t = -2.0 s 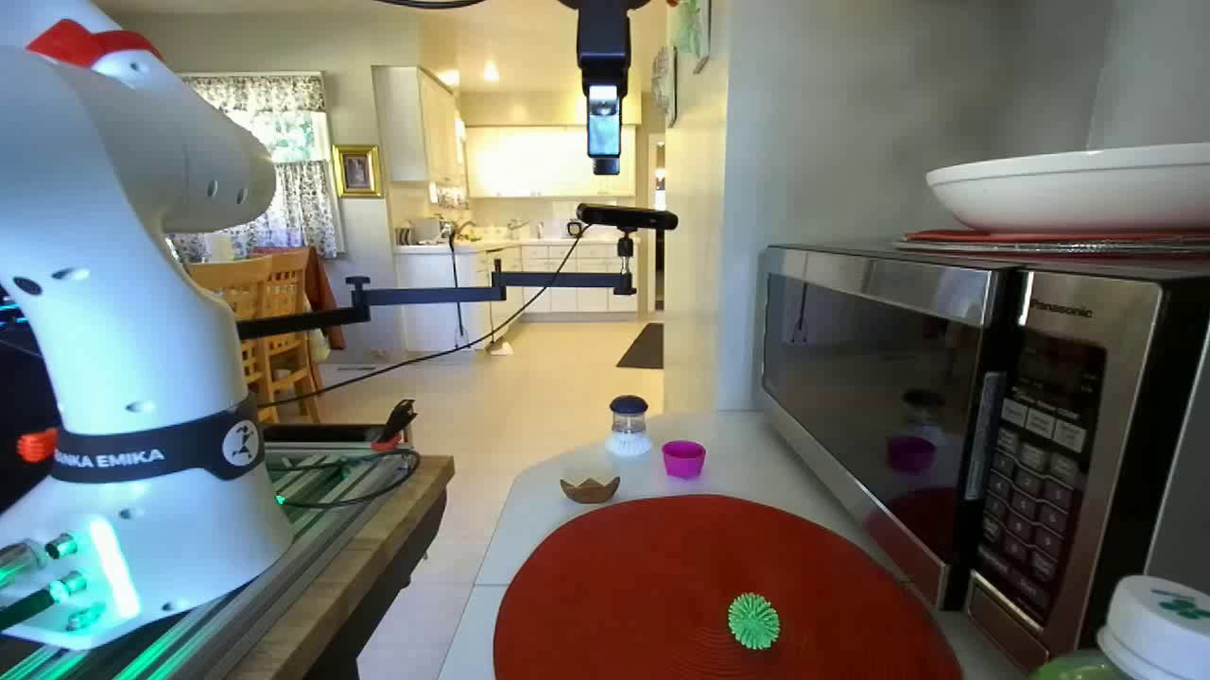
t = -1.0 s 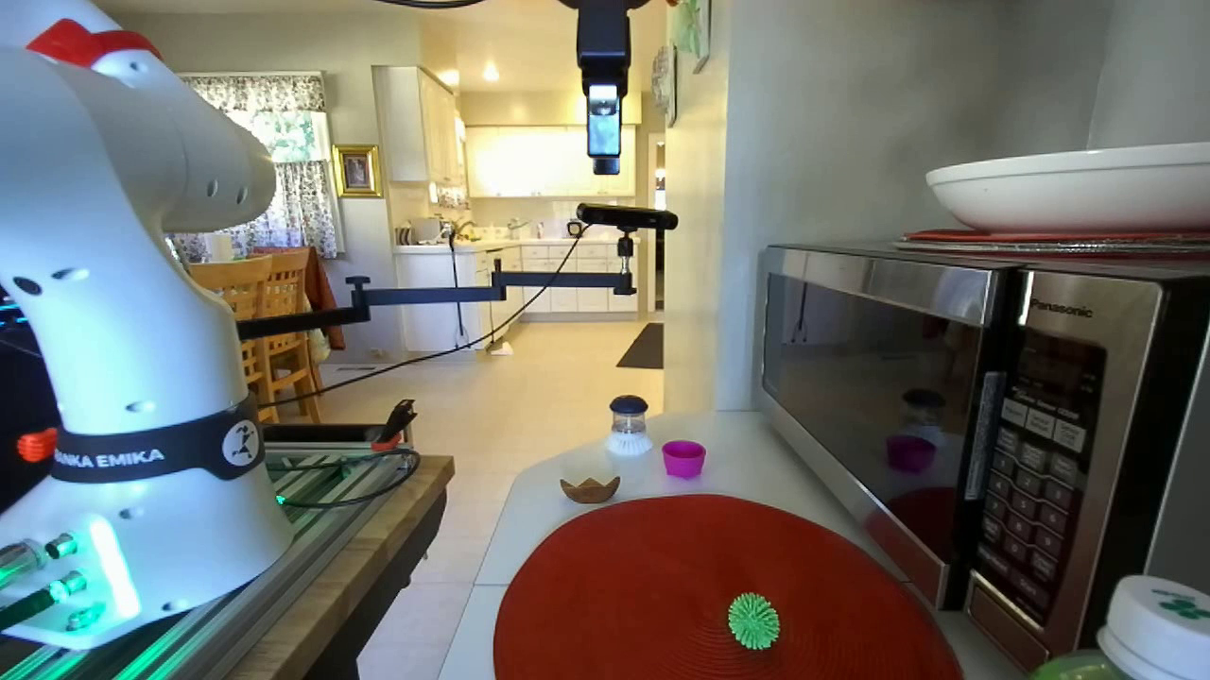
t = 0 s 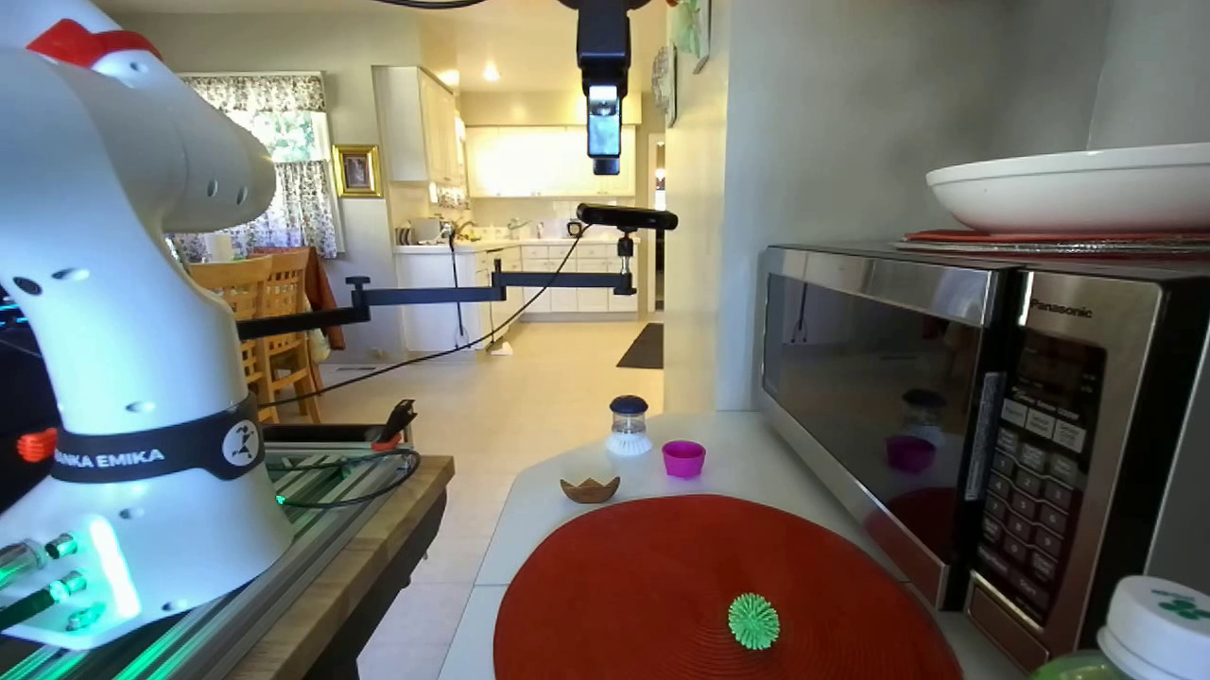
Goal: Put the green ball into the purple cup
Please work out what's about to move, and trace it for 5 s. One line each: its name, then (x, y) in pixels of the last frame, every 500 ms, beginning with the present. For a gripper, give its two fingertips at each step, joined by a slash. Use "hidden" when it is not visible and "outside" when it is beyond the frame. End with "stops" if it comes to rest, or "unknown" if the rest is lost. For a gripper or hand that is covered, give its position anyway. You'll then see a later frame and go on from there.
gripper: (607, 157)/(607, 175) (607, 157)/(607, 175) (607, 157)/(607, 175) (607, 157)/(607, 175) (607, 157)/(607, 175) (636, 312)/(629, 299) (690, 422)/(677, 388) (685, 470)/(675, 426) (683, 476)/(673, 431) (703, 544)/(695, 489) (726, 637)/(718, 566)

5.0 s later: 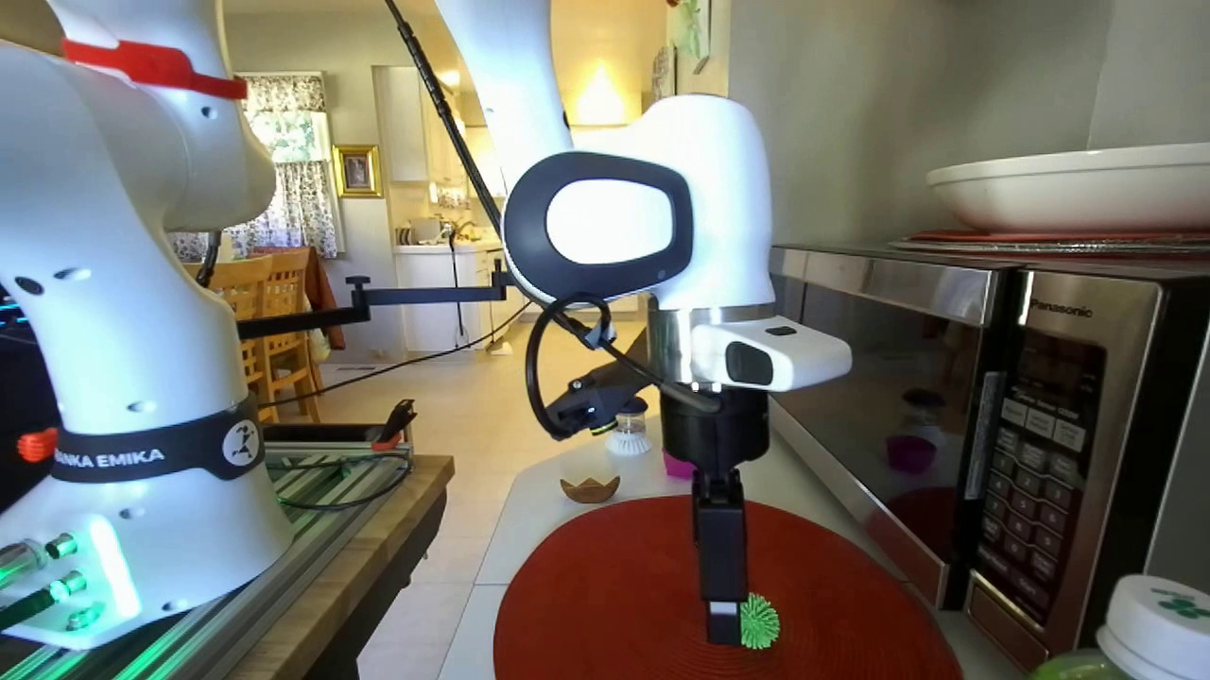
green spiky ball: (752, 620) (752, 620) (752, 620) (750, 617) (745, 582) (709, 504) (678, 439) (670, 403) (669, 405) (671, 421) (677, 438)
gripper: (726, 637)/(718, 566) (727, 639)/(720, 570) (753, 649)/(741, 580) (761, 651)/(755, 620) (767, 625)/(762, 605) (716, 527)/(711, 514) (684, 449)/(679, 440) (677, 418)/(672, 410) (676, 419)/(672, 411) (676, 438)/(672, 429) (685, 449)/(681, 440)

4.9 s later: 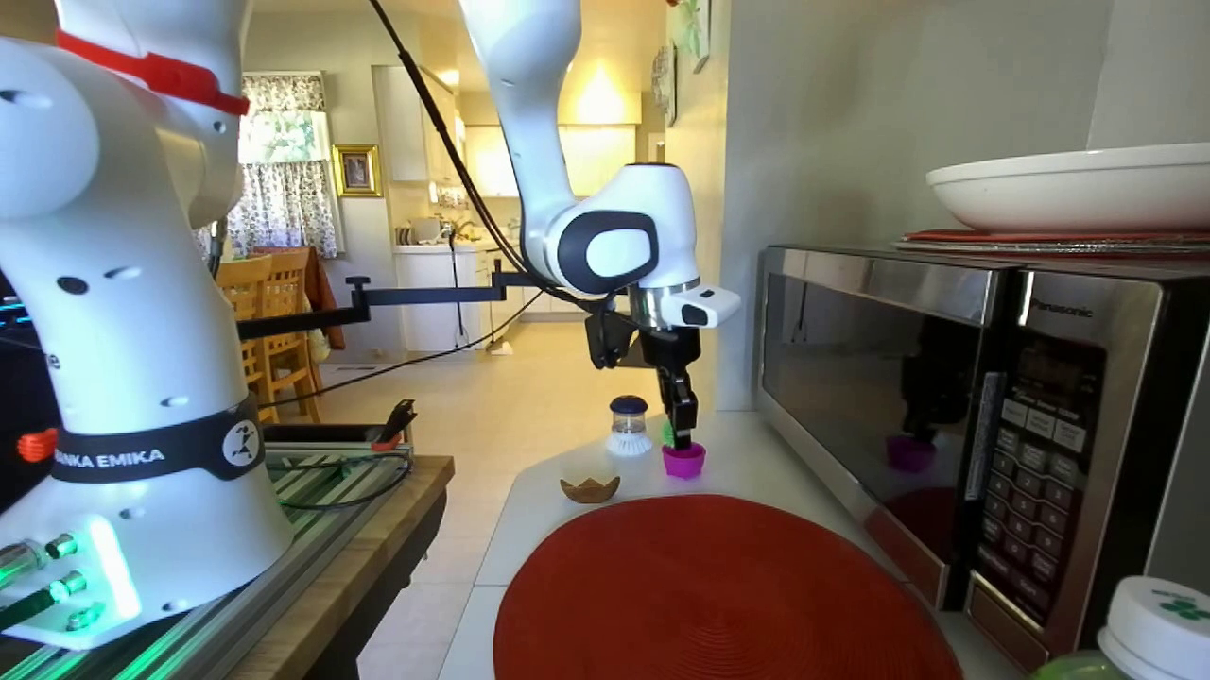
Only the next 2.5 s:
gripper: (683, 448)/(678, 439) (692, 453)/(681, 434) (706, 452)/(688, 423) (740, 429)/(720, 411) (756, 391)/(743, 382) (751, 380)/(744, 372)

